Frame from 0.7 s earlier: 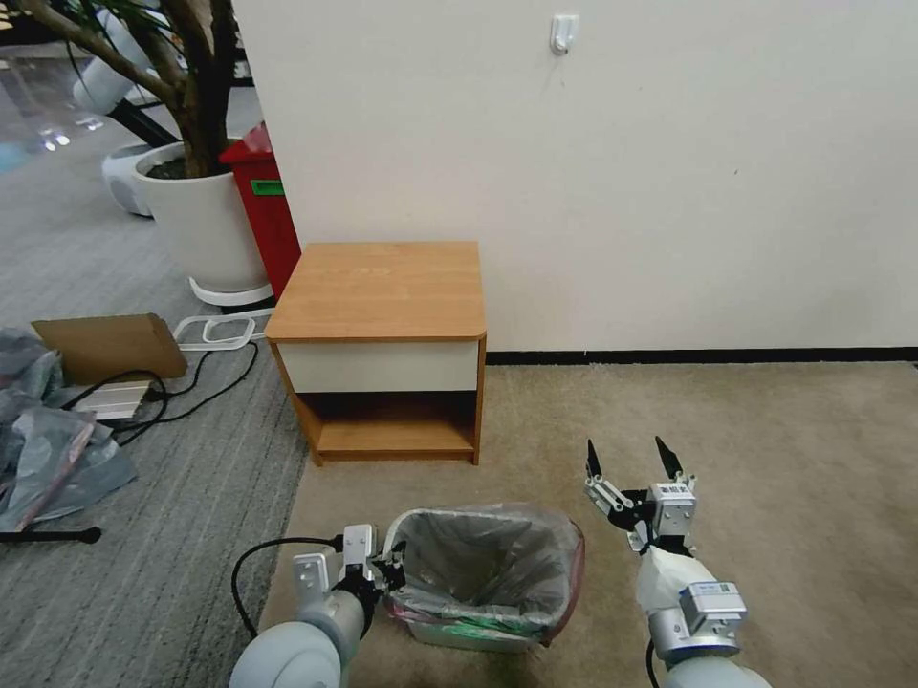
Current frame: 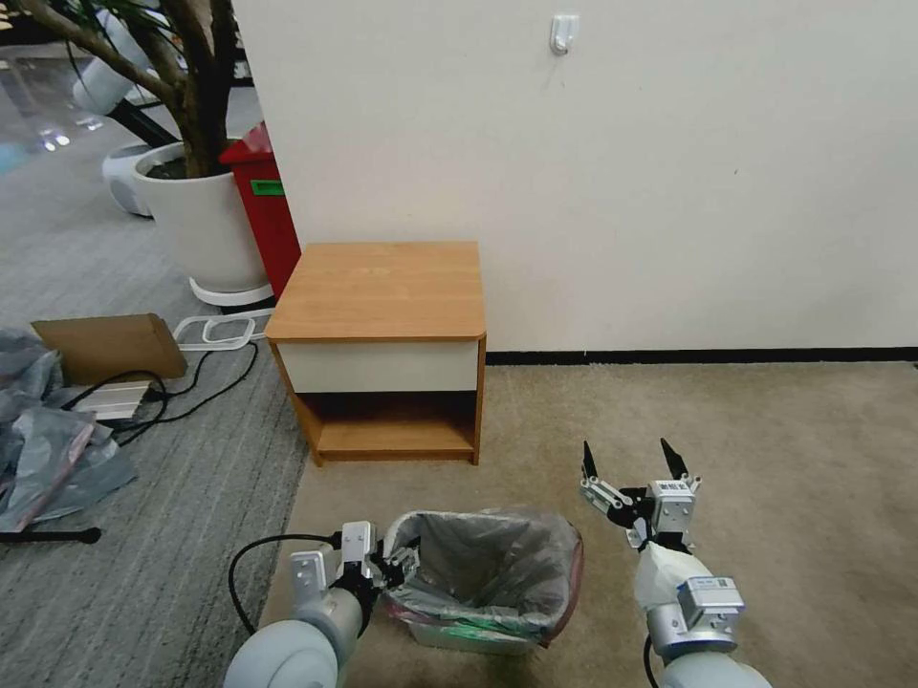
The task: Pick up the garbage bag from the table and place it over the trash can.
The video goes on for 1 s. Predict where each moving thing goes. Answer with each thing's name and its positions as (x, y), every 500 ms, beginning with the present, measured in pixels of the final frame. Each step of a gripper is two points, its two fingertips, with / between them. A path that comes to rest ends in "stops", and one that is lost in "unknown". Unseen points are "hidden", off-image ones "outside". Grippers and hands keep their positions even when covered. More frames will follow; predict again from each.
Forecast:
robot's left gripper: (385, 542)/(421, 538) (362, 526)/(422, 520) (265, 457)/(337, 458)
robot's right gripper: (661, 443)/(586, 445) (667, 453)/(594, 451) (683, 481)/(609, 477)

